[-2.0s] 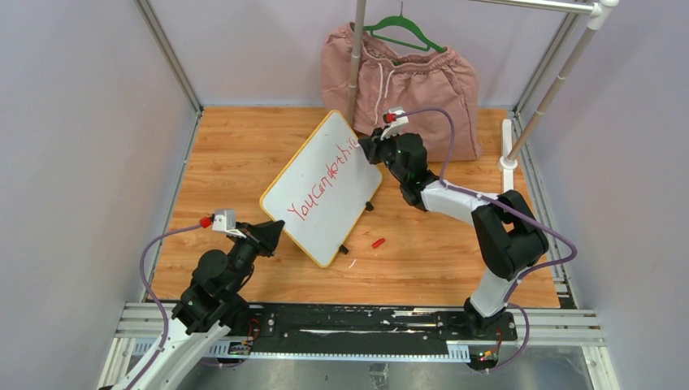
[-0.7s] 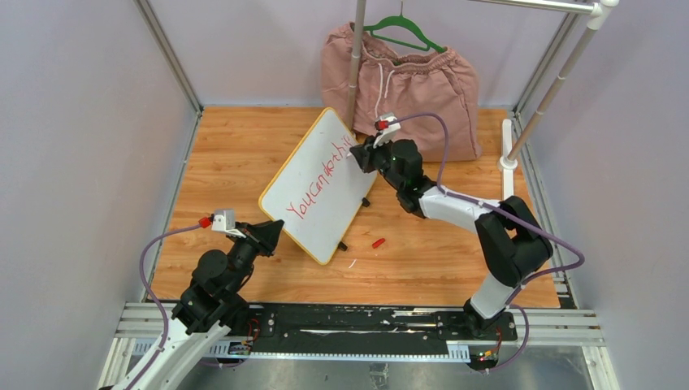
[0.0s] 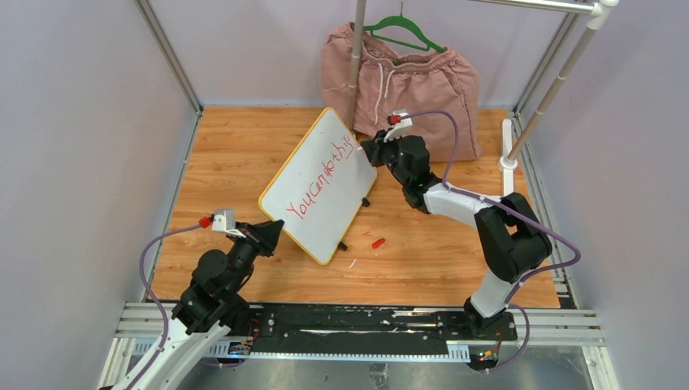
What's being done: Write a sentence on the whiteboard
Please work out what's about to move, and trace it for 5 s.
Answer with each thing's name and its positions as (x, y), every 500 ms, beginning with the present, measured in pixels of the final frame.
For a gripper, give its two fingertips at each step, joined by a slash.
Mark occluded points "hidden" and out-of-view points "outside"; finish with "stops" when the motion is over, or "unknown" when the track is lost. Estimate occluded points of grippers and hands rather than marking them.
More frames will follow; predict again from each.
white marker pen: (376, 143) (374, 145) (372, 145) (373, 143) (380, 143) (393, 155) (400, 178) (407, 201) (416, 217) (418, 223) (414, 223)
robot's left gripper: (279, 220)/(281, 220) (279, 219)/(281, 220) (279, 220)/(281, 220) (279, 219)/(281, 220) (275, 221)/(280, 221) (269, 224)/(280, 223) (246, 228)/(265, 220) (213, 229)/(236, 214) (210, 201)/(237, 201) (232, 212)/(260, 217) (263, 229)/(285, 229)
robot's right gripper: (363, 141)/(365, 141) (362, 143)/(364, 142) (360, 145)/(361, 144) (359, 144)/(361, 144) (368, 134)/(370, 133) (381, 153)/(383, 152) (386, 179)/(388, 178) (397, 200)/(398, 199) (407, 217)/(408, 216) (410, 227)/(412, 226) (403, 223)/(404, 223)

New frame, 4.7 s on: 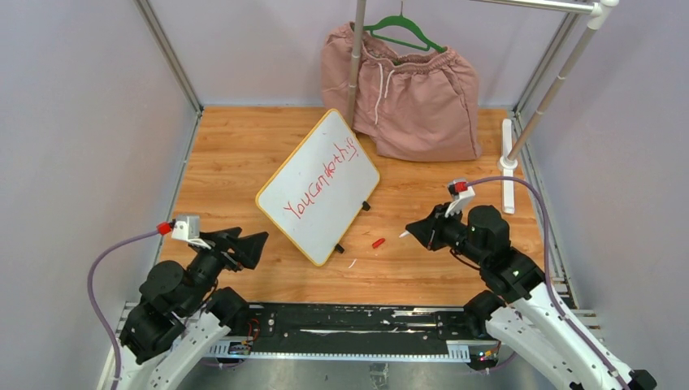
white marker pen: (417, 224) (412, 222) (413, 221) (434, 224) (453, 228) (456, 230) stops
robot's left gripper: (240, 227)/(265, 230) (266, 235)/(286, 233) (254, 211)/(274, 213) (323, 210)/(341, 231) (363, 220)/(379, 242) (378, 232)/(388, 253) (380, 236)/(388, 254) (377, 236)/(385, 251) (377, 236)/(386, 250) (371, 240)/(379, 252) (372, 242)/(378, 249)
robot's right gripper: (408, 226)/(409, 225) (401, 221)/(402, 221) (403, 221)/(405, 220) (423, 222)/(425, 221) (444, 224)/(446, 224) (448, 228)/(449, 228) stops

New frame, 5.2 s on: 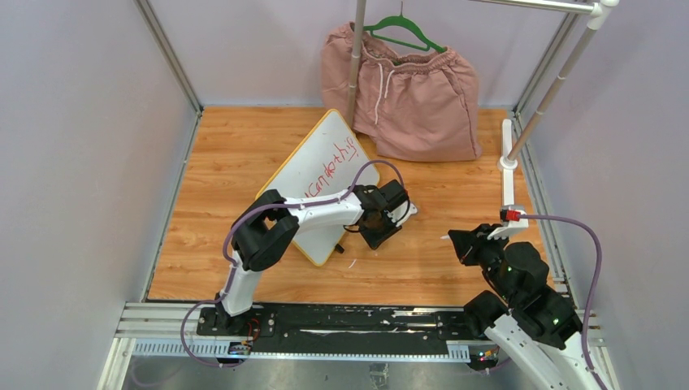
white marker pen: (461, 233) (461, 233) (460, 233) (444, 217) (425, 198) (395, 193) (385, 203) (375, 204) (364, 206) stops
red marker cap: hidden (379, 241) (367, 243) (370, 236) (360, 226) (352, 228) stops
robot's left gripper: (372, 242)/(376, 248) (374, 243)/(375, 244) (361, 246)/(362, 247) (368, 237)/(369, 238) (358, 228)/(359, 229) (350, 229)/(351, 230) stops
robot's right gripper: (453, 230)/(455, 230) (453, 230)/(455, 230) (451, 230)/(453, 230) (434, 217)/(435, 217) (413, 199)/(415, 198) (381, 192)/(382, 190) (390, 211)/(392, 210) (366, 214)/(367, 212) (356, 208)/(358, 206) stops

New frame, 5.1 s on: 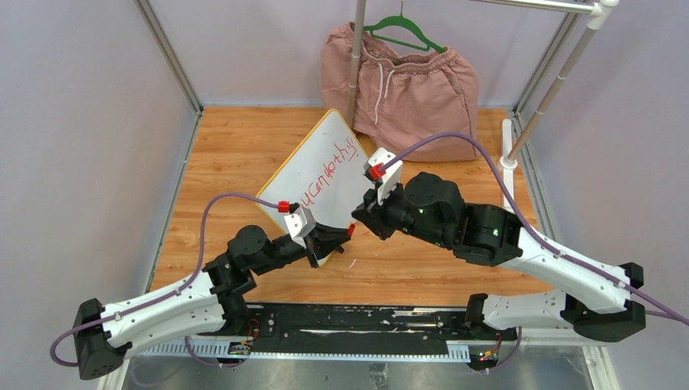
white marker pen: (363, 208) (361, 210) (360, 211) (359, 212) (363, 212) (374, 216) (366, 226) (363, 219) stops
robot's right gripper: (354, 211)/(356, 209) (353, 215)/(354, 213) (352, 216)/(353, 214) (349, 217)/(351, 215) (354, 215)/(355, 213) (364, 220)/(365, 217) (353, 233)/(354, 230) (350, 219)/(352, 217) (351, 221)/(353, 219) (350, 224)/(351, 221) (347, 225)/(348, 223)

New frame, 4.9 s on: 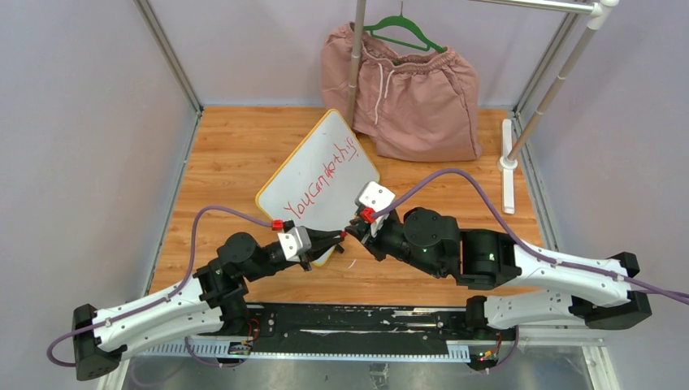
white marker pen: (358, 222) (358, 222) (354, 224) (352, 224) (350, 224) (348, 224) (346, 223) (344, 222) (343, 221) (345, 220) (351, 219)
red marker cap: (341, 235) (341, 235) (340, 236) (337, 237) (335, 237) (333, 237) (330, 237) (329, 236) (327, 235) (329, 233) (333, 231)
robot's right gripper: (347, 225)/(349, 223) (347, 225)/(348, 222) (343, 227)/(344, 225) (340, 227)/(342, 225) (338, 227)/(339, 225) (335, 228)/(336, 226) (333, 226)/(334, 224) (331, 225)/(332, 223) (329, 224)/(331, 222) (332, 222)/(334, 221) (337, 219)/(338, 218)

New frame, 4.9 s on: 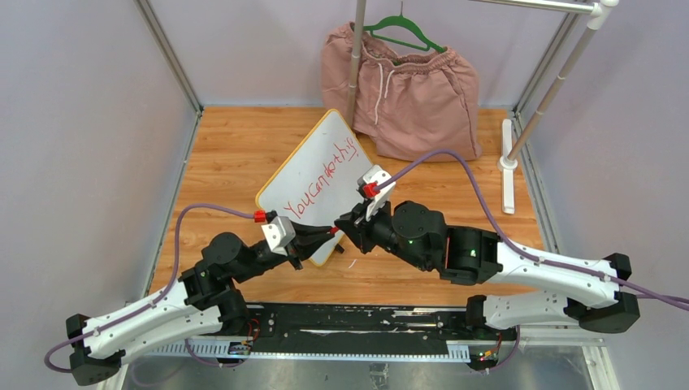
white marker pen: (351, 219) (352, 220) (356, 222) (358, 224) (358, 224) (358, 224) (357, 223) (355, 220) (354, 219) (355, 227) (364, 256)
red marker cap: (333, 231) (334, 233) (342, 235) (343, 238) (343, 239) (343, 238) (343, 236) (341, 232) (337, 231) (333, 230) (343, 245)
robot's left gripper: (333, 230)/(334, 232) (333, 226)/(337, 234) (324, 210)/(339, 243) (335, 205)/(351, 245) (341, 216)/(351, 248) (347, 226)/(351, 240) (348, 231)/(350, 237) (347, 230)/(349, 236) (342, 227)/(344, 233) (333, 225)/(335, 231) (341, 234)/(340, 239)
robot's right gripper: (336, 219)/(338, 218) (338, 221)/(340, 219) (344, 224)/(346, 222) (351, 227)/(352, 225) (352, 225)/(354, 223) (350, 226)/(351, 224) (348, 226)/(350, 224) (343, 229)/(349, 222) (354, 232)/(367, 216) (398, 222)/(411, 202) (375, 240)/(386, 226)

